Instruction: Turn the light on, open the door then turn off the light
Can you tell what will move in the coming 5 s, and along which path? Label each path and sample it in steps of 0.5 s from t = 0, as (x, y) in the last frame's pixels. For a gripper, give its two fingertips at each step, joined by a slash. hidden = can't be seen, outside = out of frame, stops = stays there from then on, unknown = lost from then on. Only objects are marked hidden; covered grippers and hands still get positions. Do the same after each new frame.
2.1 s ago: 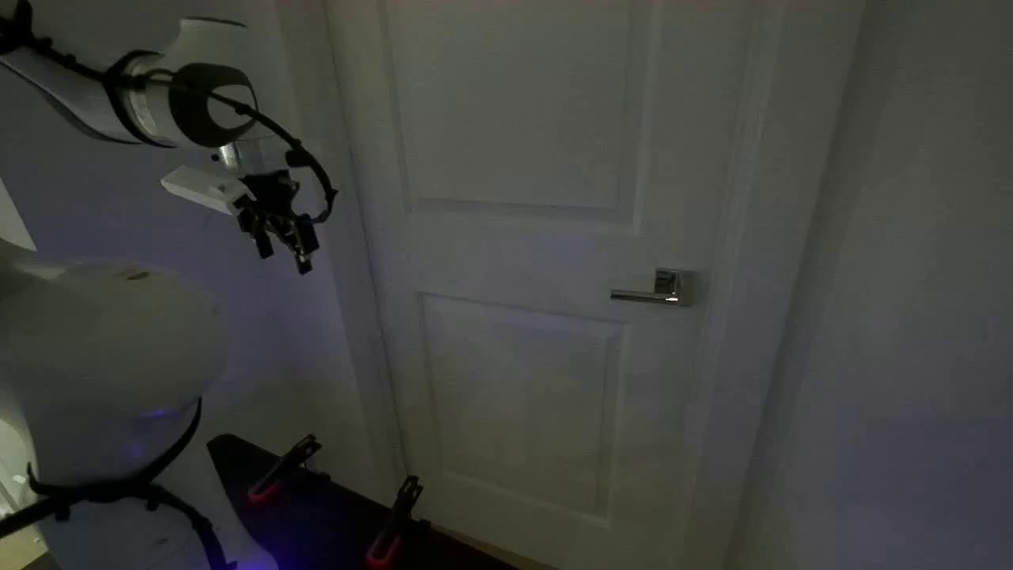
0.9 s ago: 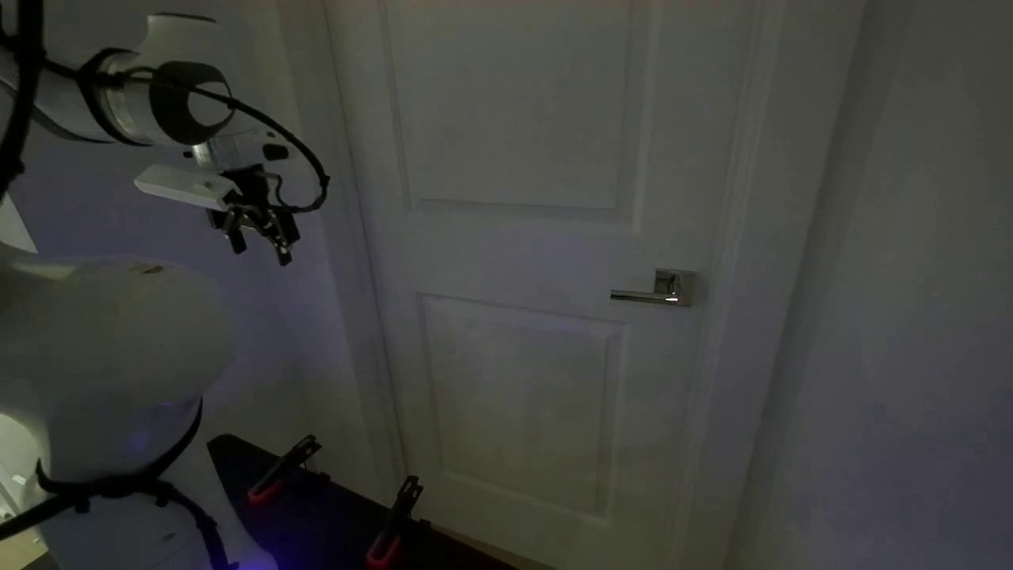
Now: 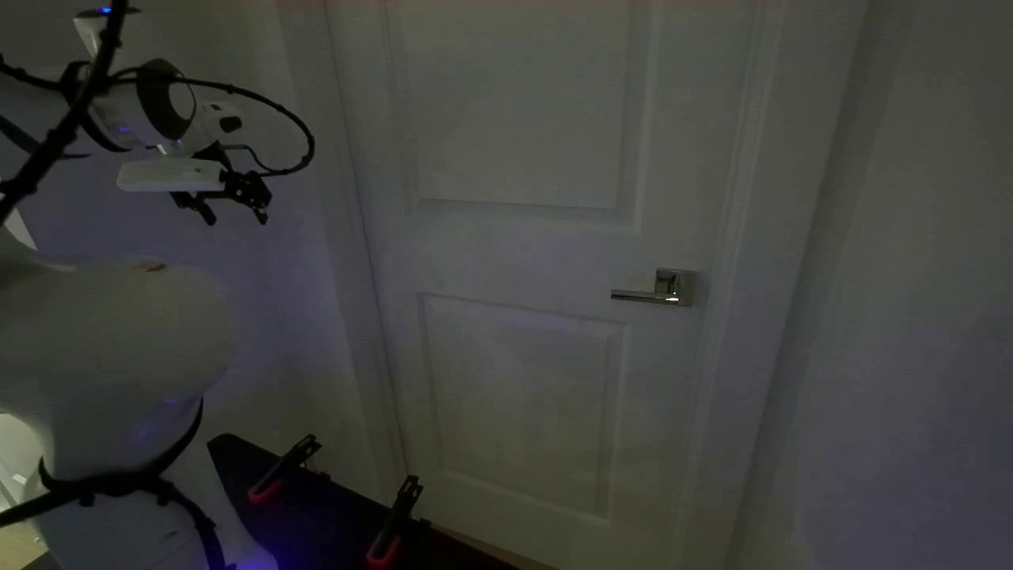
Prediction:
gripper: (264, 221)/(216, 223) (270, 196)/(225, 201) (267, 171)/(225, 178) (247, 156)/(222, 160) (234, 149)/(233, 149) (231, 148)/(231, 148) (231, 153)/(231, 153) stops

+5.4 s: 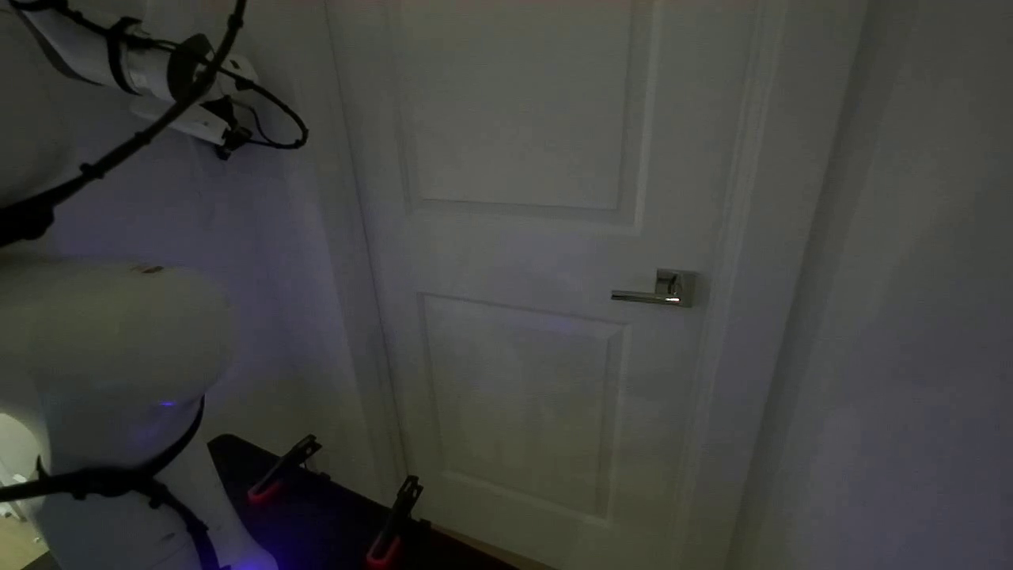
gripper: (227, 157)/(227, 157) (228, 158)/(227, 157) (221, 149)/(221, 149) (219, 149)/(219, 149) (215, 164)/(213, 164) (228, 181)/(202, 169) (225, 189)/(183, 174) (212, 188)/(175, 180) (227, 188)/(192, 190) (248, 187)/(216, 192) (272, 187)/(246, 193)

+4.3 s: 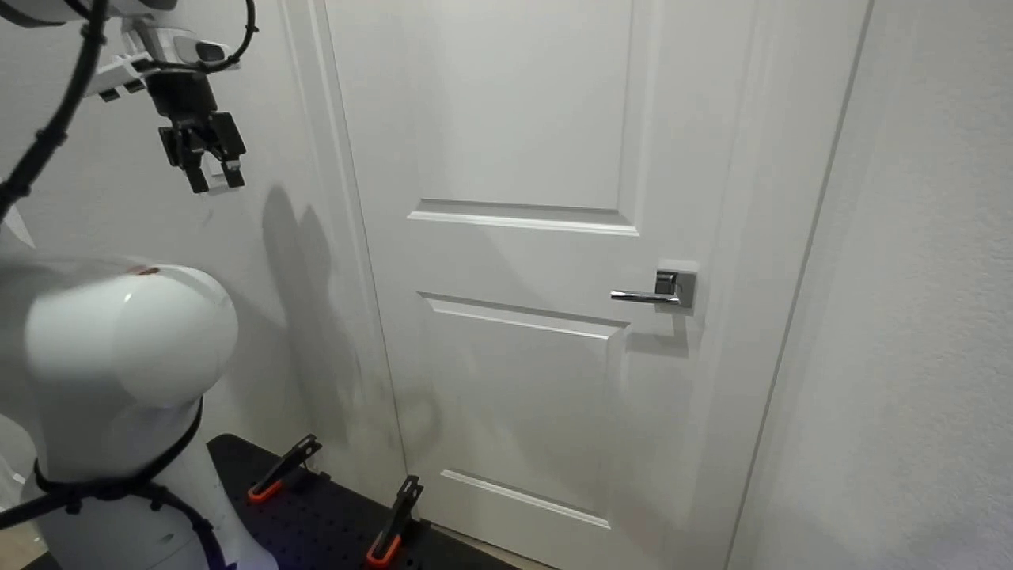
gripper: (238, 188)/(204, 192) (262, 186)/(233, 192) (276, 192)/(251, 197) (277, 192)/(252, 198) (320, 185)/(306, 188) (375, 184)/(371, 183) (422, 198)/(423, 189) (480, 214)/(480, 198) (526, 204)/(523, 188) (585, 213)/(578, 196) (626, 234)/(616, 214)

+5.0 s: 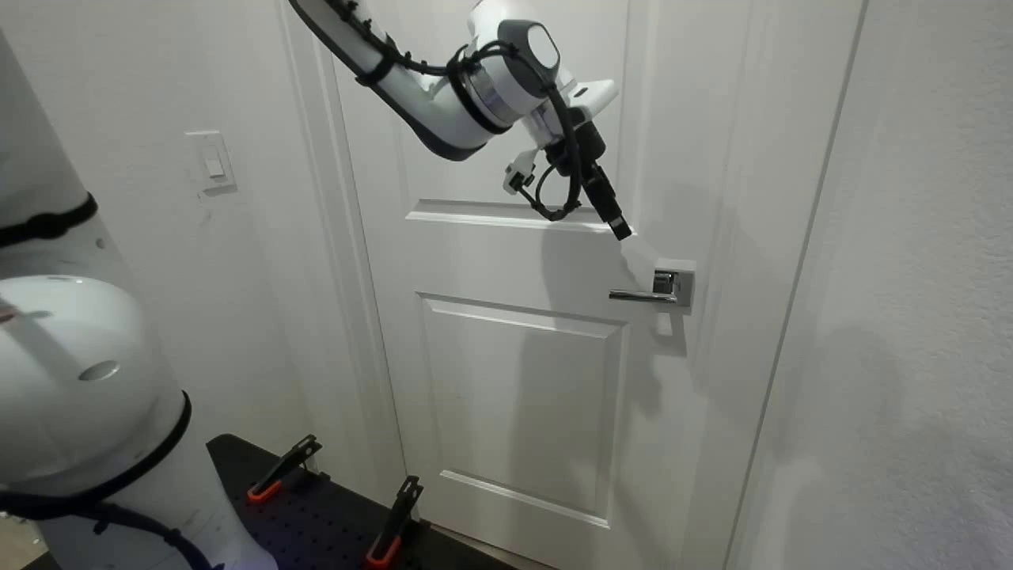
gripper: (626, 234)/(616, 214) (634, 259)/(623, 238) (633, 285)/(623, 264) (639, 307)/(629, 285) (645, 326)/(636, 306) (649, 320)/(645, 312) (654, 322)/(653, 321) (662, 325)/(661, 324) (671, 325)/(671, 325) stops

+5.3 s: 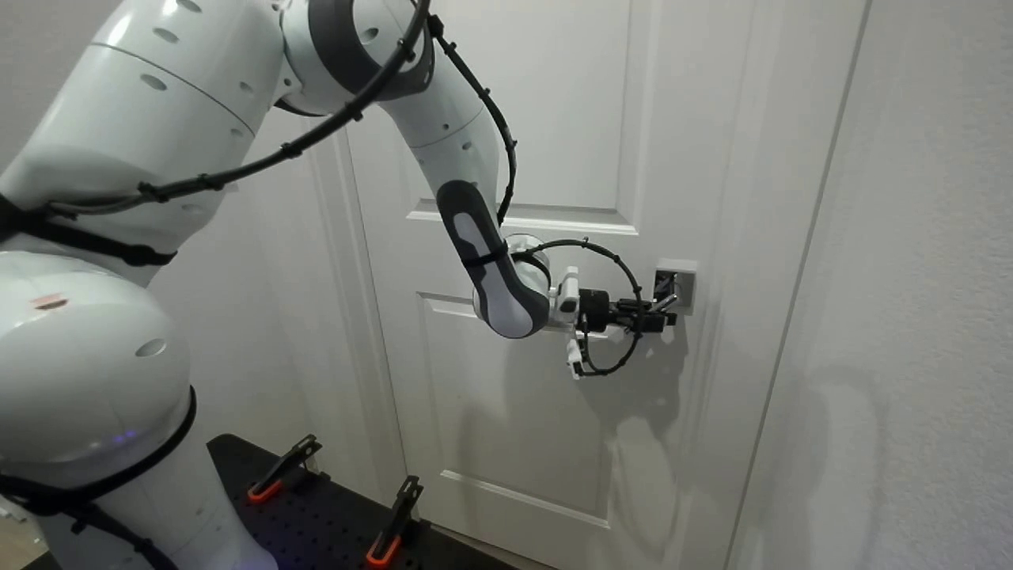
gripper: (677, 321)/(676, 321) (677, 320)/(677, 319) (678, 316)/(677, 315) (679, 310)/(678, 310) (678, 305)/(677, 305) (676, 299)/(675, 299) (675, 293)/(674, 292) (674, 288)/(673, 287) (672, 286)/(672, 285) (671, 285)/(671, 285) (666, 275)/(661, 264)

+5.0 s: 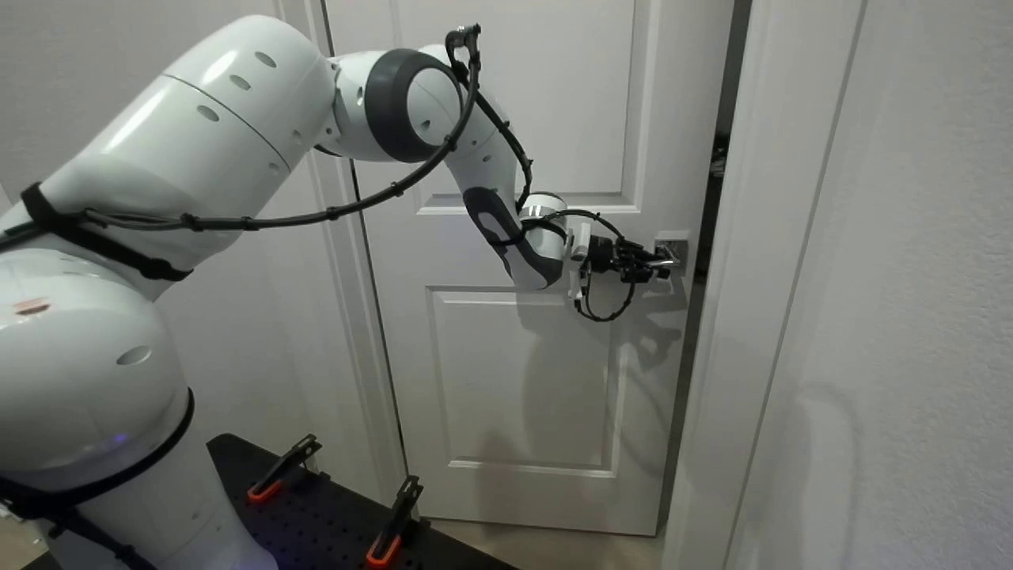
gripper: (666, 275)/(661, 264) (657, 234)/(648, 213) (659, 216)/(651, 196) (640, 194)/(631, 180) (604, 182)/(592, 175) (569, 169)/(552, 166) (543, 157)/(520, 159) (514, 143)/(485, 147) (475, 133)/(441, 133) (425, 137)/(391, 133) (384, 141)/(347, 135)

